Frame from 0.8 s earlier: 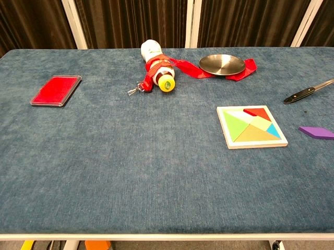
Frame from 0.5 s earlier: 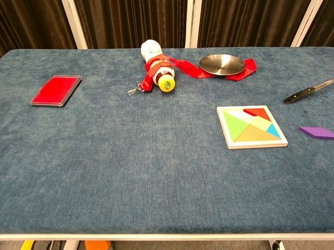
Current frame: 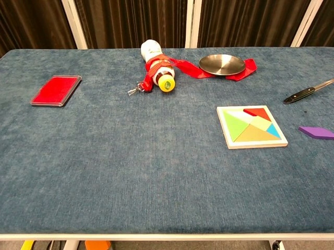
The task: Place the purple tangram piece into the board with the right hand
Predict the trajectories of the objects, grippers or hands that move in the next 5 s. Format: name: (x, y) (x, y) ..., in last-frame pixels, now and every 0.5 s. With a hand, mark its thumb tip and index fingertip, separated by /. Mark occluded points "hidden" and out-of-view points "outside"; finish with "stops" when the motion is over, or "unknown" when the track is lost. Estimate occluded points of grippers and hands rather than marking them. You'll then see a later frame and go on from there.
purple tangram piece: (318, 133) (318, 133) (318, 133) (318, 133) (318, 133) (320, 131) (309, 118) (277, 103) (252, 105) (239, 108) (238, 111)
right robot hand: outside outside (333, 136)/(318, 98) (331, 144)/(312, 117) (326, 142)/(312, 125) (325, 140)/(316, 126) (313, 126)/(305, 112) (283, 111)/(275, 97) (259, 111)/(250, 100) (246, 114)/(237, 103) (245, 115)/(236, 106)

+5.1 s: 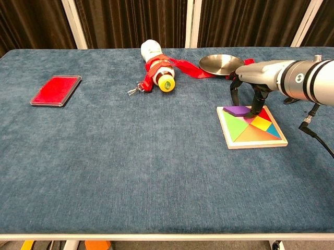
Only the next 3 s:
right robot hand: (245, 116)/(236, 106) (245, 116)/(236, 106) (245, 116)/(235, 106) (246, 114)/(227, 93) (248, 115)/(223, 81) (253, 112)/(228, 77) (270, 99)/(244, 58)

